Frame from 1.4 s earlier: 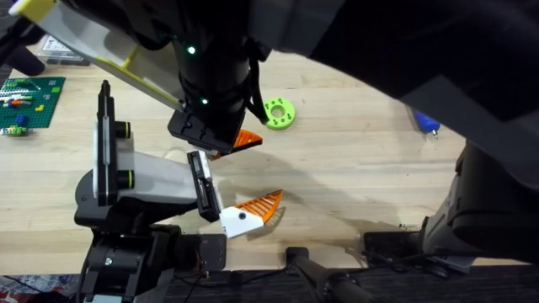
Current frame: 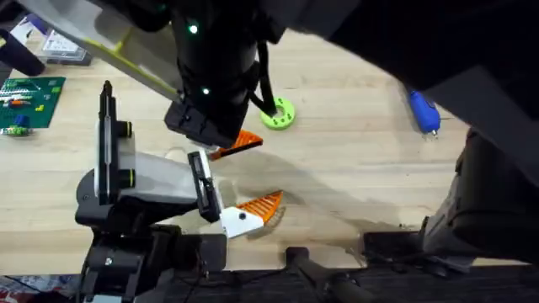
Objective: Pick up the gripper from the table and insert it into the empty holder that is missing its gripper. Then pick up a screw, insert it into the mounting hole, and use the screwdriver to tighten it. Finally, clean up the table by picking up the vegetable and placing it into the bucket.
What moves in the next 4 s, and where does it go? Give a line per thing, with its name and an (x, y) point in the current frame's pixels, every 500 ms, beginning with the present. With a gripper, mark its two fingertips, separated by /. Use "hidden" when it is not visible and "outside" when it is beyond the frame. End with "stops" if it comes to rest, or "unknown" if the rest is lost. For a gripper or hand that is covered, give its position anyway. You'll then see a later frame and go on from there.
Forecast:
right gripper: (211, 146)/(216, 138) (212, 146)/(217, 138) (213, 146)/(217, 139) (213, 148)/(217, 141) (213, 149)/(217, 142) (212, 150)/(217, 143) (211, 153)/(220, 137) (209, 160)/(230, 121) (207, 165)/(238, 108)

